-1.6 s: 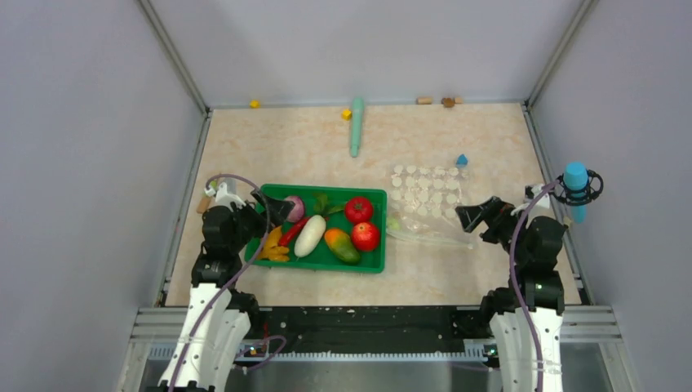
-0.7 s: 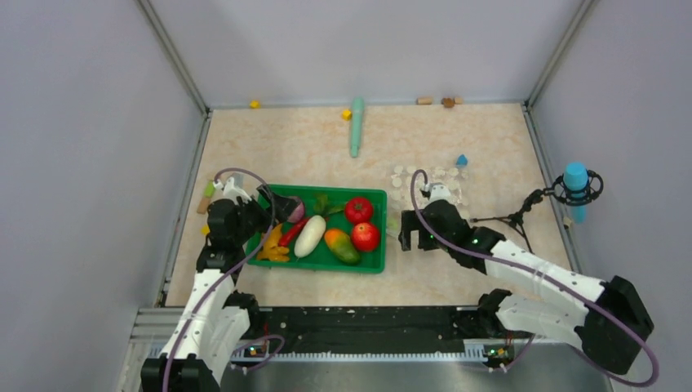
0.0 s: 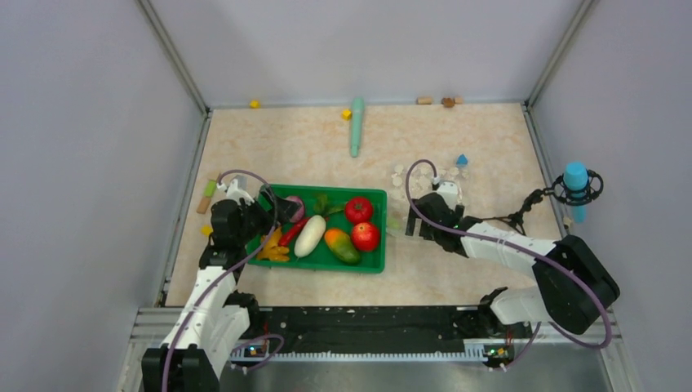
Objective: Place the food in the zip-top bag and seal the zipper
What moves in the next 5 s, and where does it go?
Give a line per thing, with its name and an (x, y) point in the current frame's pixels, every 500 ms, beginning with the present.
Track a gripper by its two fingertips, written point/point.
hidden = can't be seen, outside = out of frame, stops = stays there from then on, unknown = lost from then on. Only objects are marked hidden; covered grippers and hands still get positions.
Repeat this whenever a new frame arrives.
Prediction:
clear zip-top bag with white dots: (428, 204) (428, 201) (427, 199) (421, 198) (420, 186) (415, 184) (415, 186) (414, 193) (409, 195) stops
robot's left gripper: (281, 213)/(299, 203) (280, 213)/(298, 202) (280, 213)/(298, 202) (295, 212)/(312, 207) (352, 225)/(369, 235) (386, 212)/(407, 227) (401, 220)/(401, 220) (393, 219)/(393, 219) (395, 224)/(395, 224) (397, 225)/(397, 225) (392, 219)/(392, 219)
robot's right gripper: (412, 225)/(441, 229) (412, 216)/(434, 221) (418, 217)/(418, 217) (418, 213)/(418, 213) (414, 210)/(414, 210) (408, 208)/(408, 208) (407, 208)/(407, 208) (413, 206)/(435, 205) (399, 225)/(421, 215) (400, 218)/(414, 213) (428, 201)/(428, 201)

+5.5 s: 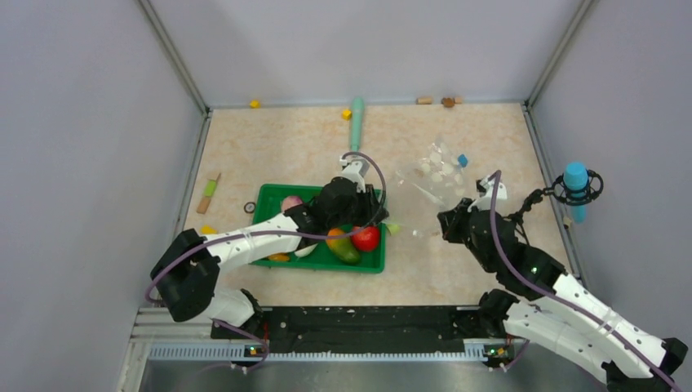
clear zip-top bag with white dots: (427, 191) (425, 196) (421, 199) (414, 203) (417, 200) (425, 195) (424, 198) (431, 228) (430, 231) (426, 222) (419, 219)
red apple: (365, 236) (365, 236) (365, 236) (365, 236) (367, 230) (370, 221) (393, 200) (398, 200) (404, 210) (425, 222) (432, 229)
robot's left gripper: (381, 212)/(387, 212) (377, 226)/(398, 234) (350, 223)/(375, 230) (349, 236)/(374, 242) (355, 235)/(377, 240) (355, 222)/(377, 227) (381, 200)/(399, 208) (387, 193)/(407, 200) (388, 208)/(407, 216) (384, 204)/(405, 217) (338, 198)/(364, 201)
robot's right gripper: (440, 213)/(440, 213) (432, 215)/(432, 215) (426, 215)/(426, 215) (416, 218)/(416, 218) (422, 212)/(422, 212) (424, 210)/(424, 210) (418, 214)/(418, 214) (405, 221)/(405, 221) (416, 210)/(416, 210) stops

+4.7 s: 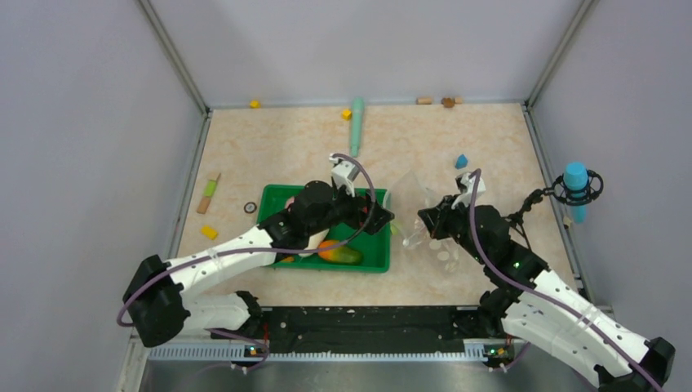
red tomato: (363, 210) (363, 210) (366, 210) (366, 200) (378, 201) (406, 224) (429, 248) stops
robot's left gripper: (369, 201)/(392, 213) (341, 208)/(366, 211) (355, 213)/(373, 214) (354, 208)/(371, 210) (367, 203)/(383, 212) (373, 206)/(394, 219) (338, 205)/(366, 211) (285, 209)/(313, 201) (280, 215)/(306, 205) (286, 214)/(307, 206) (288, 205)/(308, 196)

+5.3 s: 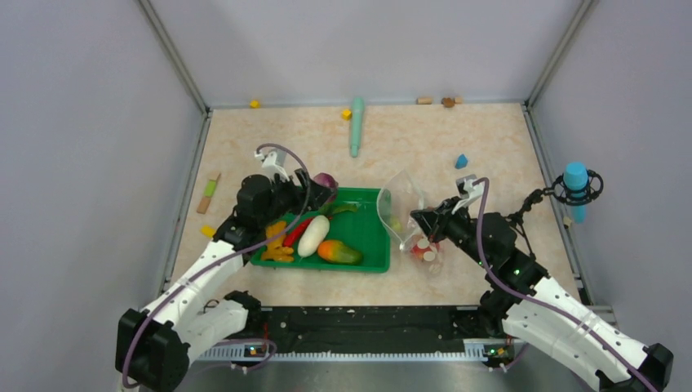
purple onion: (323, 185) (379, 193) (399, 207) (404, 224) stops
white radish with green leaves: (317, 228) (317, 228) (317, 228) (317, 228) (317, 228) (317, 228) (317, 229) (322, 229) (325, 222) (333, 203) (358, 182)
robot's left gripper: (317, 192)/(334, 190) (374, 191)/(389, 197) (383, 197)/(400, 207) (354, 189)/(377, 198) (310, 204)/(340, 207) (302, 216)/(330, 217) (308, 224)/(330, 225) (313, 225)/(331, 226) (316, 223)/(333, 224) (319, 196)/(335, 196) (342, 172)/(354, 173)

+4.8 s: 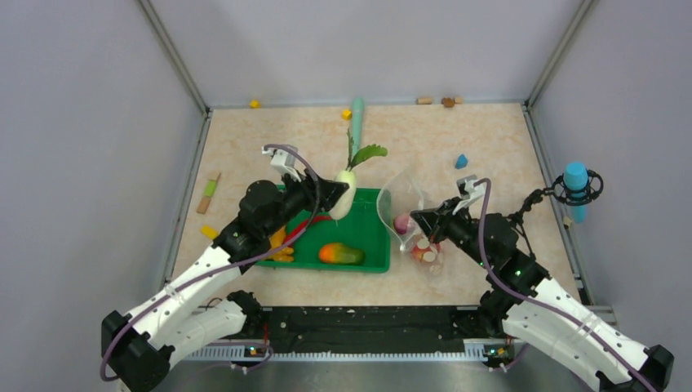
clear zip-top bag with white dots: (411, 222) (410, 224) (409, 225) (412, 229) (418, 233) (420, 235) (417, 228) (414, 226) (415, 223) (423, 220) (425, 217)
purple onion: (405, 224) (405, 226) (404, 227) hidden hidden (416, 233) (413, 228) (412, 228) (414, 226) (416, 225) (420, 226)
white radish with green leaves: (347, 186) (379, 174) (393, 172) (402, 200) (404, 218) (399, 215) (391, 207) (389, 207) (398, 201) (420, 213) (422, 221)
robot's left gripper: (334, 182)/(347, 184) (367, 168)/(377, 169) (379, 171)/(390, 169) (392, 197)/(402, 195) (393, 219)/(404, 218) (385, 223)/(402, 221) (371, 216)/(395, 218) (356, 210)/(373, 210) (385, 213)/(385, 213) (411, 208)/(411, 208) (392, 196)/(392, 196)
robot's right gripper: (413, 211)/(413, 211) (410, 211)/(410, 211) (408, 213)/(408, 213) (409, 211)/(409, 211) (413, 208)/(413, 208) (415, 207)/(415, 207) (416, 207)/(416, 207) (415, 208)/(415, 208) (415, 209)/(415, 209) (442, 207)/(442, 207) (449, 208)/(449, 208)

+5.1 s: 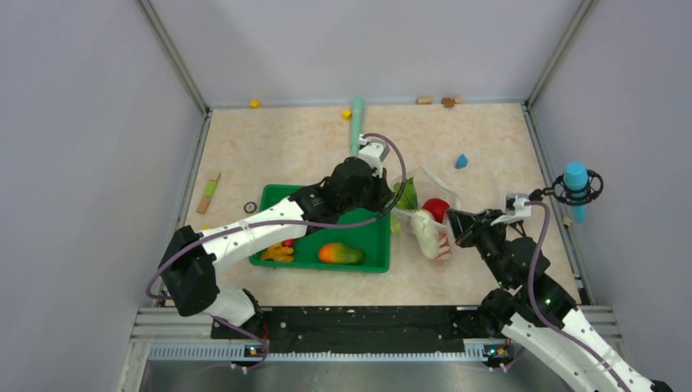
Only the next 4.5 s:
orange-green mango: (341, 253) (341, 253) (341, 253) (341, 253) (343, 253) (347, 253) (353, 250) (352, 245) (345, 228) (372, 212)
robot's left gripper: (392, 194)/(392, 194) (403, 199)/(403, 199) (362, 196)/(383, 201) (342, 219)/(371, 227) (333, 246)/(360, 254) (333, 247)/(360, 256) (344, 244)/(369, 252) (344, 250)/(364, 257) (333, 231)/(355, 236) (359, 215)/(379, 224)
robot's right gripper: (448, 208)/(448, 208) (426, 206)/(426, 206) (435, 204)/(435, 204) (431, 208)/(431, 208) (425, 211)/(425, 211) stops

